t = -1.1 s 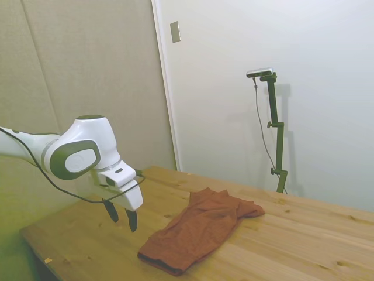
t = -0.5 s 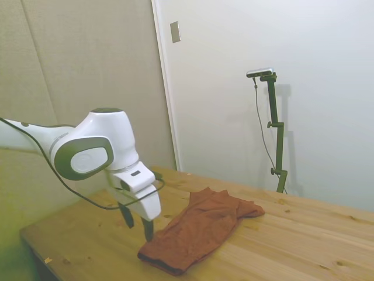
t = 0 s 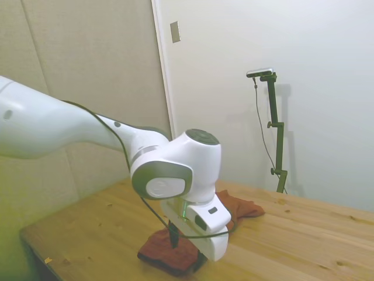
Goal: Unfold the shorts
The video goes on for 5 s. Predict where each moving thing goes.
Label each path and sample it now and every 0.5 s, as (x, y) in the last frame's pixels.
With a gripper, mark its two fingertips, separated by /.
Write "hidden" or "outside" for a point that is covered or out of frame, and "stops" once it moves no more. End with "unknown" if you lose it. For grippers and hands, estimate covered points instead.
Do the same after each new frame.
rust-orange shorts: (197, 229) (197, 229) (197, 229) (196, 228) (196, 228) (192, 227) (187, 227) stops
gripper: (196, 271)/(177, 248) (191, 278)/(171, 253) (188, 274)/(171, 254) (184, 269)/(174, 258) (179, 258)/(178, 256) (157, 218)/(157, 218) (135, 204)/(135, 204) (129, 203)/(129, 203) (127, 202)/(121, 200) (181, 192)/(169, 185) (221, 214)/(210, 200)

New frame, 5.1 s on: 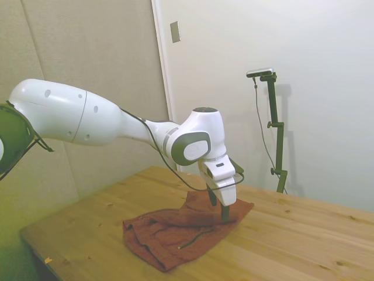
rust-orange shorts: (186, 228) (186, 228) (186, 228) (186, 227) (186, 227) (185, 226) (184, 224) (183, 223) stops
gripper: (226, 219)/(216, 205) (237, 224)/(229, 209) (230, 223)/(221, 208) (228, 221)/(223, 212) (224, 213)/(222, 210) (202, 187)/(202, 187) (187, 173)/(187, 173) (172, 173)/(172, 173) (167, 174)/(167, 174) (172, 172)/(169, 170) (173, 181)/(166, 178)

